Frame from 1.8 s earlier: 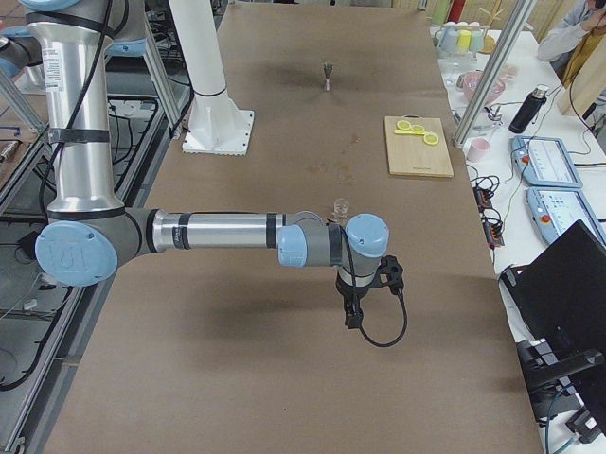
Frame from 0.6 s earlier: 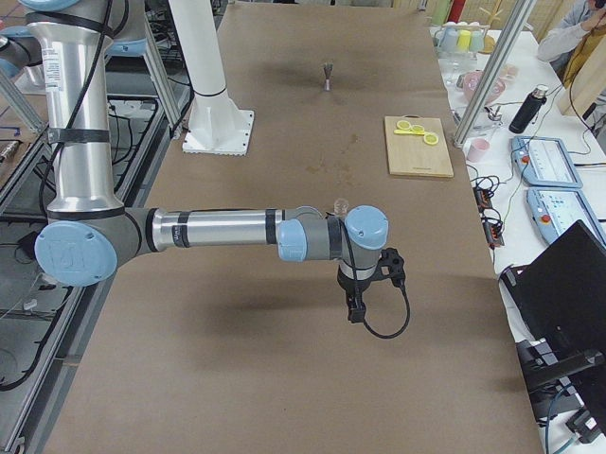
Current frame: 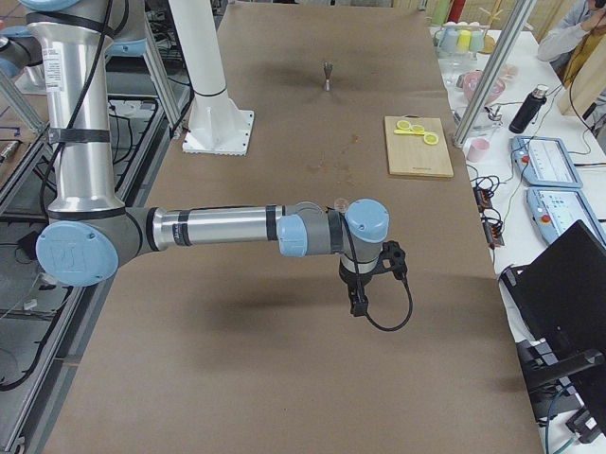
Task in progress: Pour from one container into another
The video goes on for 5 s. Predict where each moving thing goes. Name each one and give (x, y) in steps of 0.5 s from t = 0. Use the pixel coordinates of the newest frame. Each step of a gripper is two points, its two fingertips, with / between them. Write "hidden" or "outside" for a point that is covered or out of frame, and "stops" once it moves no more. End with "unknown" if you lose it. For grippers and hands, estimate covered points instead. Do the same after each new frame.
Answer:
robot's left gripper: outside/(331, 6) outside/(331, 6) outside/(332, 6) outside/(331, 6) outside/(331, 6) outside/(331, 6) outside/(331, 6) outside/(332, 6) outside/(336, 7) (343, 6)/(347, 14) (340, 11)/(344, 19)
robot's right gripper: (347, 280)/(355, 311) (349, 275)/(357, 306) (352, 271)/(363, 301) (355, 263)/(368, 292) (359, 238)/(377, 263) (359, 219)/(381, 240) (353, 211)/(379, 226) (338, 215)/(365, 225) (329, 220)/(355, 227) (333, 222)/(359, 228) (339, 214)/(365, 220)

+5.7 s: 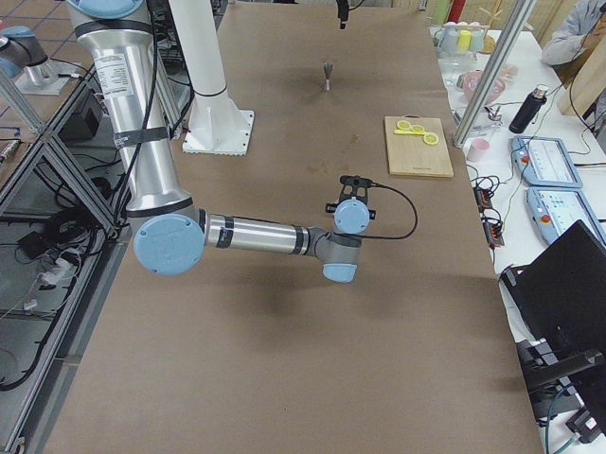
robot's left gripper: (340, 19)/(342, 29) (317, 44)/(321, 55) (304, 46)/(307, 57) (301, 51)/(304, 62) (306, 54)/(309, 64) (312, 53)/(316, 63) (311, 61)/(317, 70) (316, 63)/(321, 72) (320, 67)/(324, 77) (322, 69)/(326, 79) (323, 73)/(327, 83)
robot's right gripper: (337, 208)/(364, 212) (334, 212)/(361, 215) (327, 216)/(353, 219) (323, 217)/(348, 219) (327, 217)/(352, 219) (330, 215)/(354, 217) (332, 212)/(356, 214) (331, 211)/(355, 213) stops

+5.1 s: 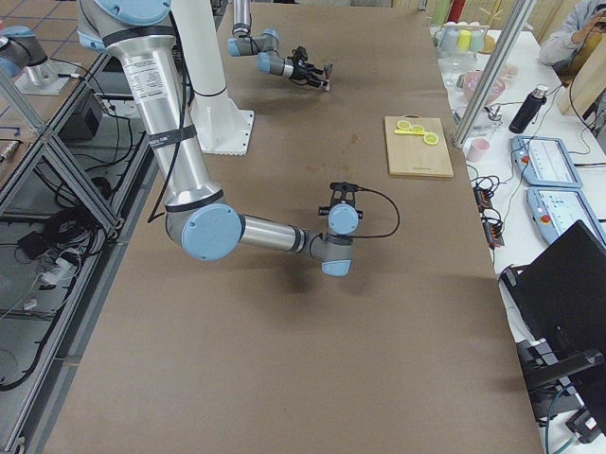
steel jigger: (328, 76) (328, 76) (328, 76) (328, 75) (329, 71) (331, 68) (334, 66) (339, 65) (341, 68) (340, 74) (340, 81)
robot's left gripper: (323, 73)/(327, 83) (325, 72)/(329, 82) (328, 73)/(331, 79) (330, 73)/(332, 79) (331, 73)/(333, 78) (334, 72)/(335, 74) (339, 63)/(341, 66) (346, 60)/(346, 63) (346, 77)/(345, 80) (343, 86)/(341, 88) (346, 87)/(344, 90)
robot's right gripper: (328, 209)/(351, 212) (328, 210)/(351, 213) (330, 210)/(350, 212) (332, 209)/(350, 211) (335, 209)/(347, 210) (335, 207)/(348, 208) (340, 203)/(354, 204) (350, 199)/(363, 200) (358, 194)/(371, 195) (365, 190)/(379, 192) (375, 186)/(390, 188)

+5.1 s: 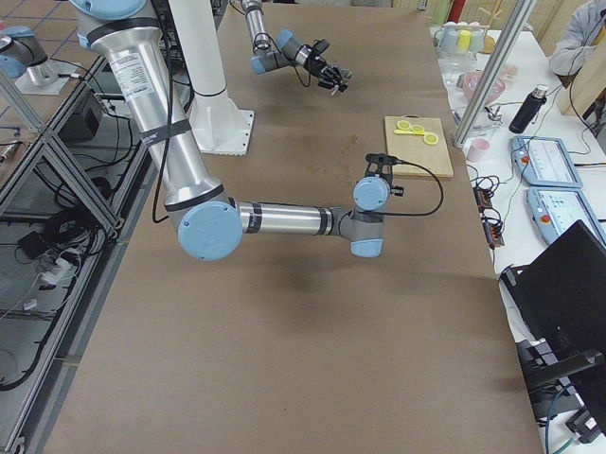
small clear glass cup: hidden hidden hidden hidden hidden hidden hidden (369, 137) (364, 132) (357, 125) (353, 121)
steel jigger: (340, 82) (338, 89) (336, 96) (335, 96) (333, 96) hidden hidden hidden hidden hidden hidden
robot's left gripper: (347, 88)/(344, 91) (343, 96)/(340, 99) (342, 102)/(339, 104) (342, 102)/(338, 104) (338, 102)/(335, 104) (340, 103)/(336, 105) (344, 114)/(340, 116) (348, 121)/(344, 123) stops
robot's right gripper: (376, 186)/(390, 188) (376, 188)/(390, 190) (375, 190)/(389, 192) (374, 193)/(388, 196) (376, 183)/(390, 186) (375, 162)/(389, 164) (368, 143)/(382, 146) (363, 136)/(377, 137) (362, 134)/(376, 134) (355, 127)/(368, 126) (348, 123)/(361, 122)

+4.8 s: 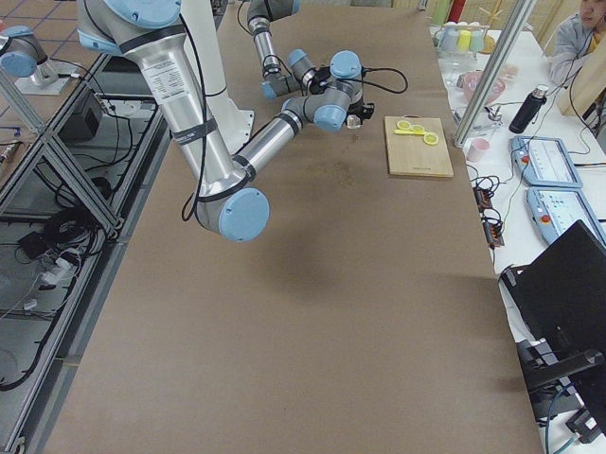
small clear glass cup: (353, 121) (354, 120) (354, 118) (354, 117) (353, 115) (352, 113) (351, 112) stops

